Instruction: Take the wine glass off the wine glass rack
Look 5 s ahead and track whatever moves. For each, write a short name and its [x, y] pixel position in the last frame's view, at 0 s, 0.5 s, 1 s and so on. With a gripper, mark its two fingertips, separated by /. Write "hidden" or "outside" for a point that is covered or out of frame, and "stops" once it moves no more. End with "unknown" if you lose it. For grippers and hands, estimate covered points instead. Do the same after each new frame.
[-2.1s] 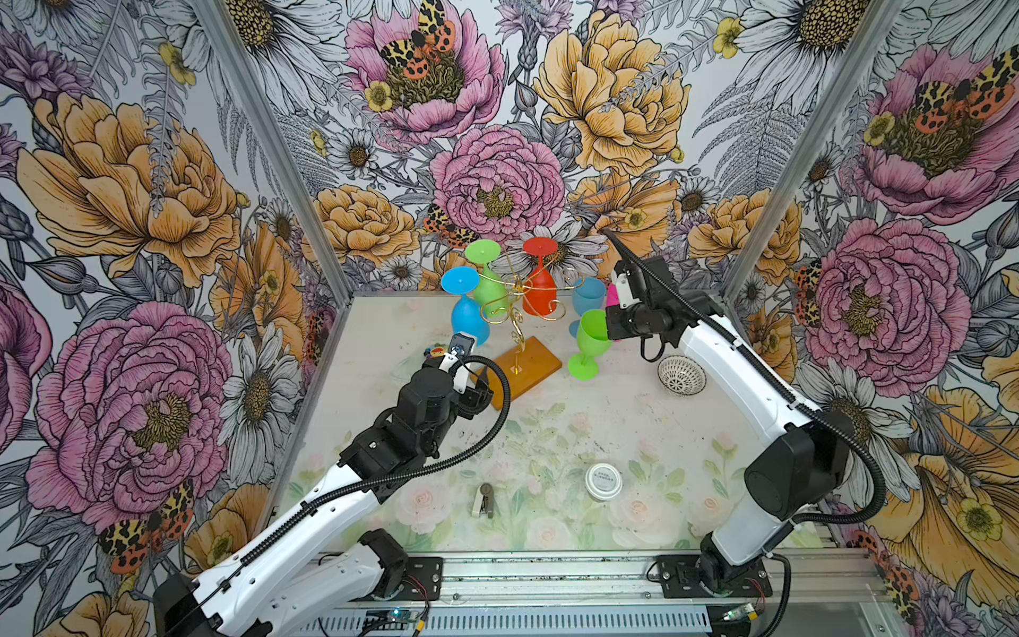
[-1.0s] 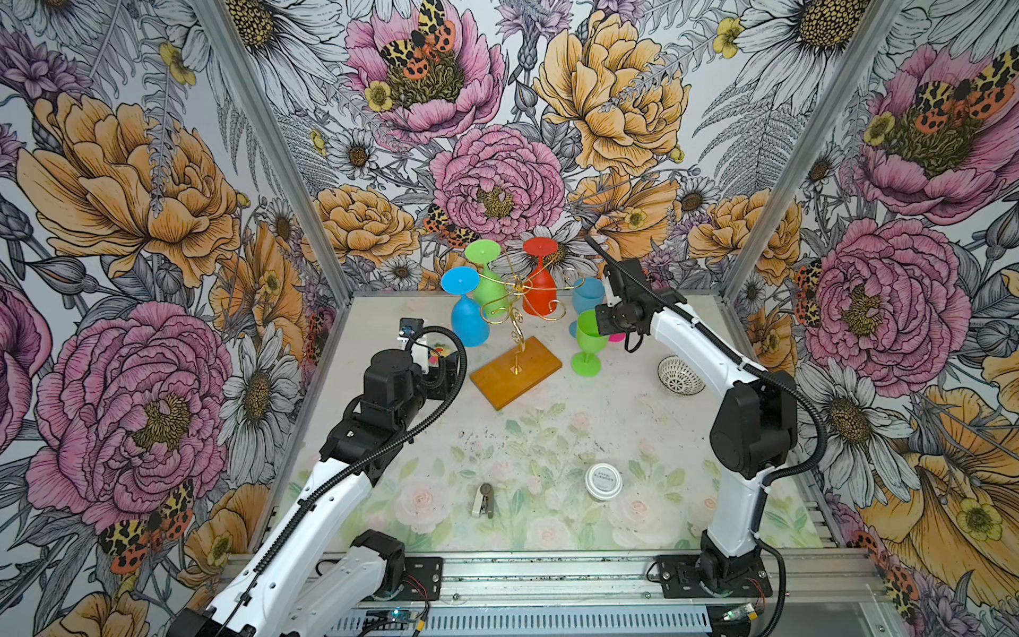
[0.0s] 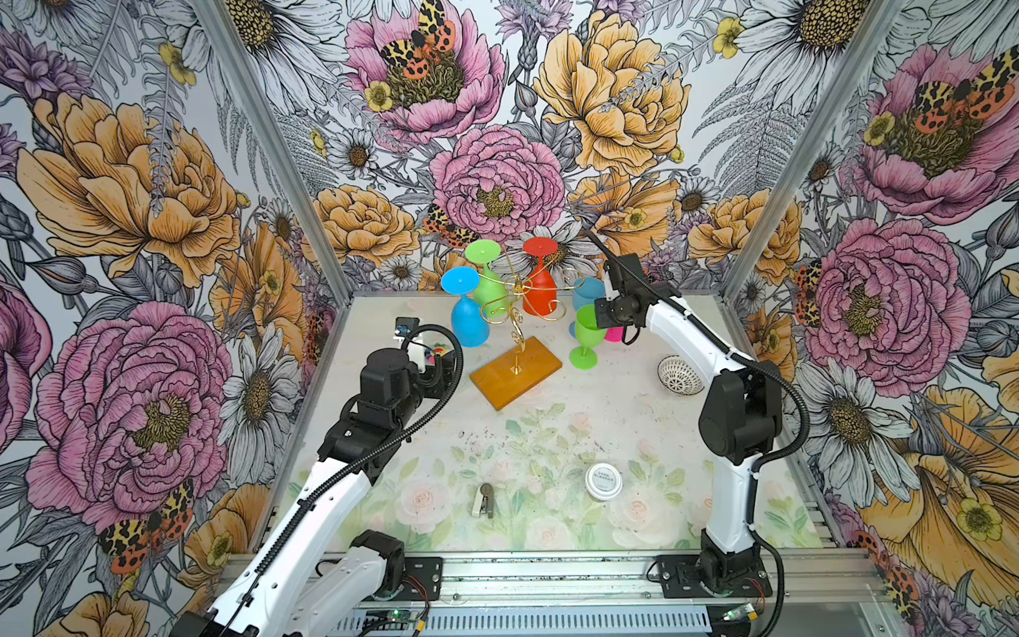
robot's left gripper: [414, 351]/[453, 353] [412, 351]/[451, 353] [412, 351]/[451, 352] [410, 350]/[449, 352] [408, 336]/[445, 333] [411, 314]/[436, 301] [433, 305]/[445, 290] [440, 300]/[447, 287] [442, 293]/[447, 282] [444, 286]/[447, 280] [444, 284]/[446, 280]
robot's right gripper: [607, 314]/[608, 314] [607, 311]/[608, 311] [607, 311]/[611, 311] [599, 308]/[616, 307] [596, 305]/[622, 301] [596, 336]/[621, 330] [597, 343]/[620, 337] [599, 345]/[623, 338] stops

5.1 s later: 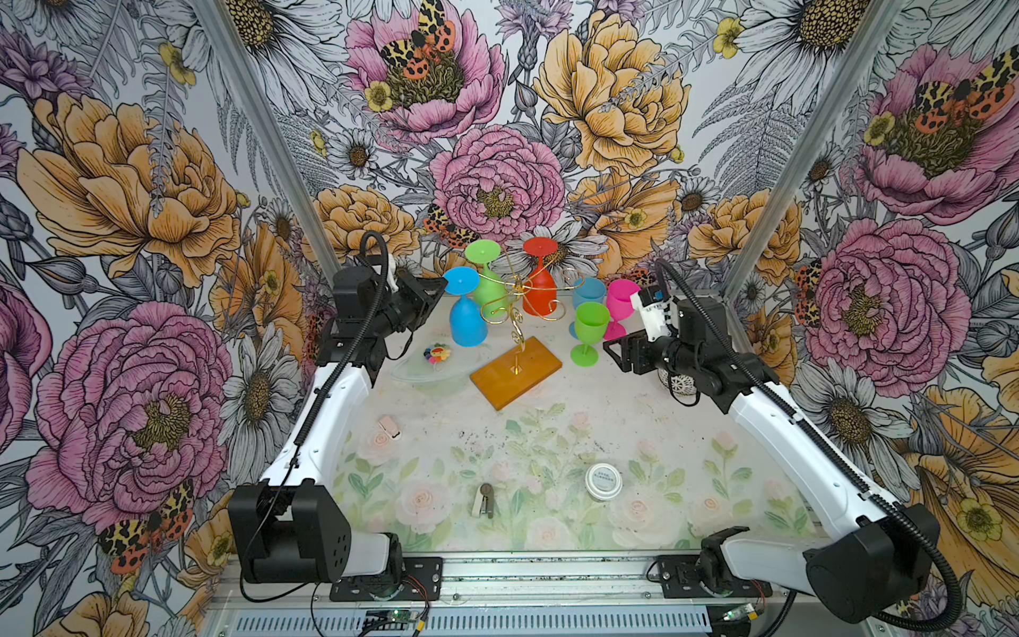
bright blue wine glass: [465, 309] [463, 306] [463, 304] [463, 301] [463, 295] [467, 288] [472, 290] [474, 299] [474, 302] [474, 306] [463, 318]
robot's left gripper: [445, 284]/[446, 280] [446, 283]/[447, 281] [448, 280]/[448, 279] [445, 276]/[445, 275] [444, 270]/[444, 268] [447, 264]/[447, 263] [459, 269]/[459, 268] [461, 273]/[461, 272] [465, 276]/[465, 275] [457, 282]/[457, 280] [446, 296]/[447, 295]

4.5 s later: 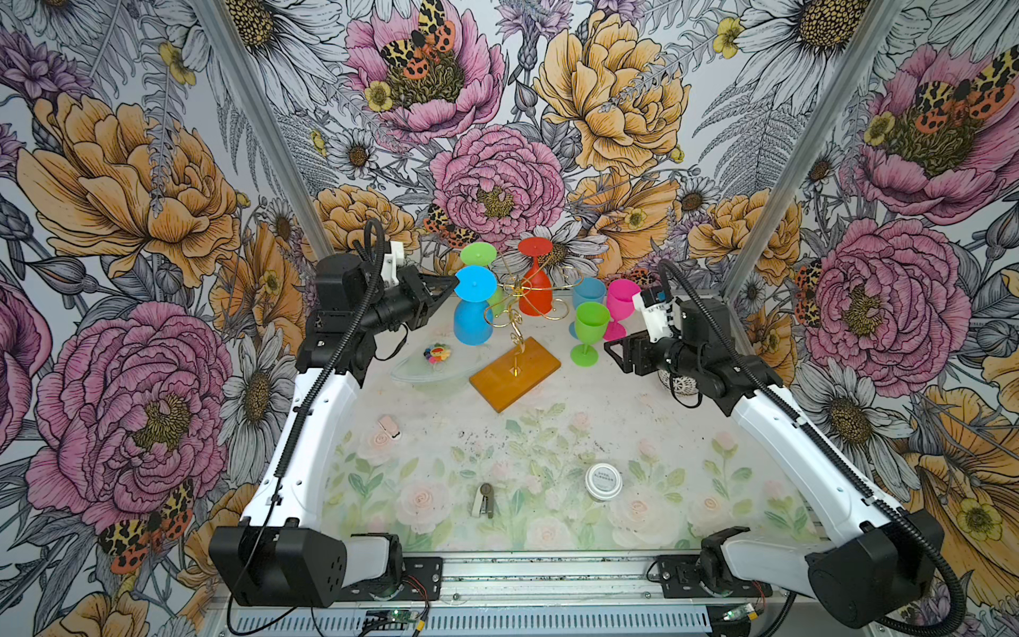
bright blue wine glass: [474, 306] [463, 318] [483, 334] [525, 360] [555, 374] [561, 381] [548, 385] [552, 385] [556, 384] [560, 383] [563, 381]
robot's left gripper: [457, 282]/[457, 280] [446, 296]/[447, 295] [463, 314]/[464, 313] [510, 347]/[511, 347] [555, 377]/[555, 378] [571, 414]/[572, 416] [557, 430]/[557, 432] [547, 443]/[547, 445] [546, 440]/[545, 442] [548, 435]/[548, 436] [550, 431]/[550, 432]
robot's right gripper: [606, 345]/[631, 339] [605, 346]/[629, 339] [604, 346]/[628, 340] [604, 346]/[628, 340] [611, 337]/[637, 334] [611, 341]/[637, 340] [602, 342]/[626, 342] [591, 340]/[613, 340] [584, 343]/[603, 344] [582, 347]/[599, 348] [580, 349]/[593, 351]

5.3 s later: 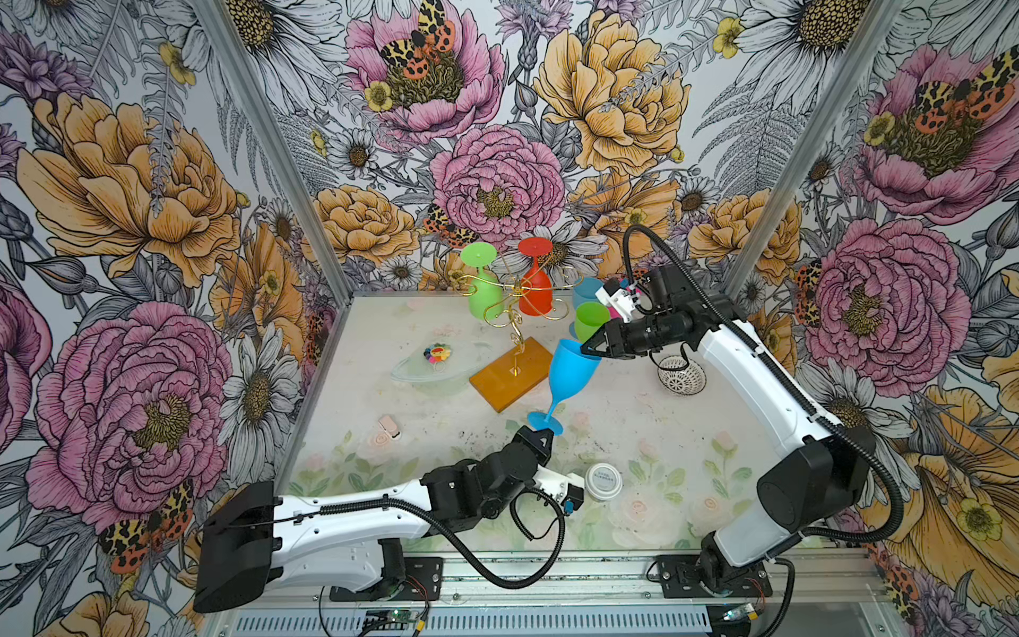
bright blue wine glass: [565, 381] [565, 382] [568, 378] [580, 376] [598, 374] [617, 360] [626, 353] [630, 345] [628, 336] stops
robot's left gripper: [551, 431]/[550, 432] [550, 431]/[548, 435] [550, 428]/[545, 438] [548, 418]/[545, 441] [521, 392]/[537, 421] [482, 365]/[517, 393] [460, 363]/[498, 383] [438, 358]/[479, 370] [423, 354]/[465, 361] stops
robot's right gripper: [582, 351]/[589, 351] [585, 351]/[586, 351] [589, 350]/[589, 350] [602, 346]/[602, 346] [621, 348]/[622, 348] [642, 339]/[643, 339] [650, 331]/[651, 331] [656, 326]/[657, 326] [651, 315]/[652, 315] stops

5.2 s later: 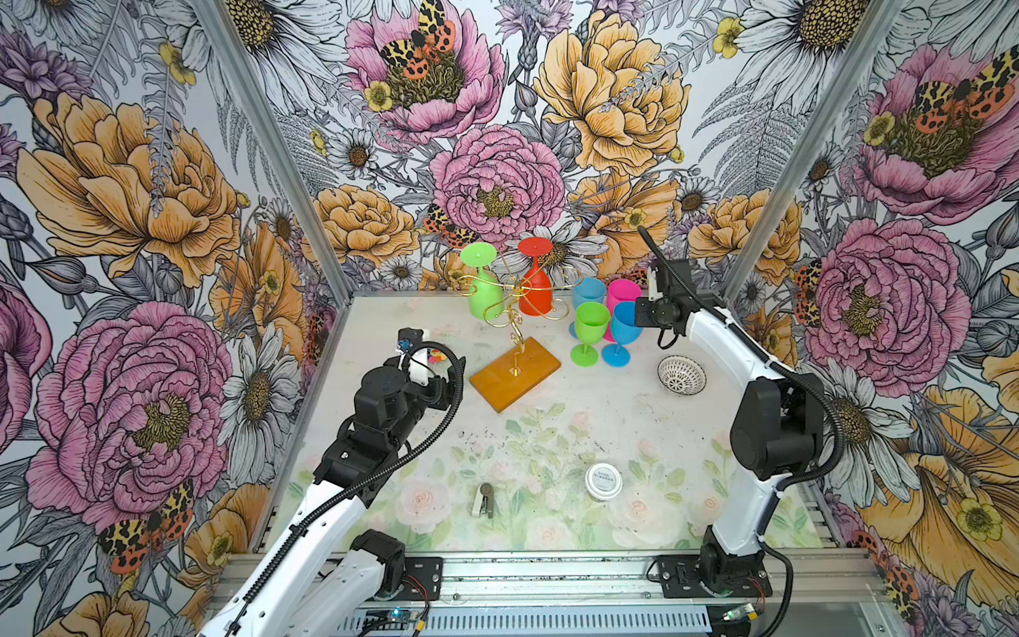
robot's left gripper: [420, 353]/[463, 360] [420, 352]/[462, 360] [420, 352]/[462, 360] [419, 352]/[462, 359] [418, 352]/[460, 359] [405, 342]/[447, 346] [400, 317]/[434, 310] [424, 278]/[441, 266] [439, 263]/[448, 251] [454, 263]/[463, 252] [461, 265]/[469, 254]
robot's right gripper: [646, 312]/[646, 312] [645, 313]/[646, 313] [645, 313]/[646, 313] [643, 313]/[647, 313] [638, 312]/[652, 313] [634, 300]/[663, 300] [630, 306]/[658, 304] [621, 329]/[645, 324] [621, 336]/[645, 329] stops

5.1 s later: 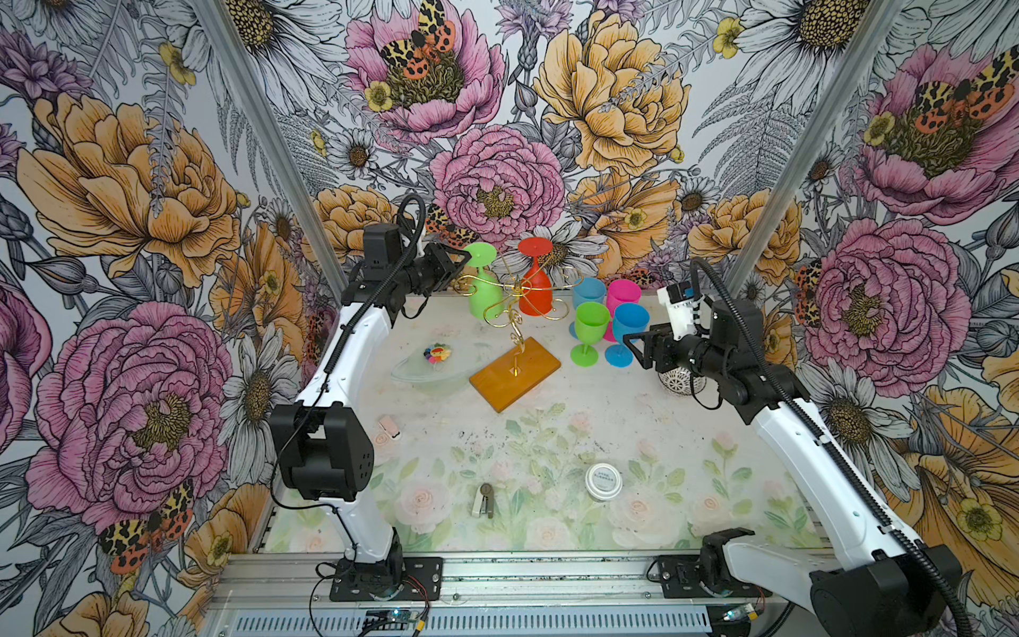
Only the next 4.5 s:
robot's left gripper: [462, 265]/[470, 255] [467, 258]/[471, 253] [471, 256]/[472, 254] [472, 248]/[473, 247] [474, 248]/[475, 247] [476, 245]/[477, 244] [476, 240]/[477, 239] [482, 240]/[482, 239] stops

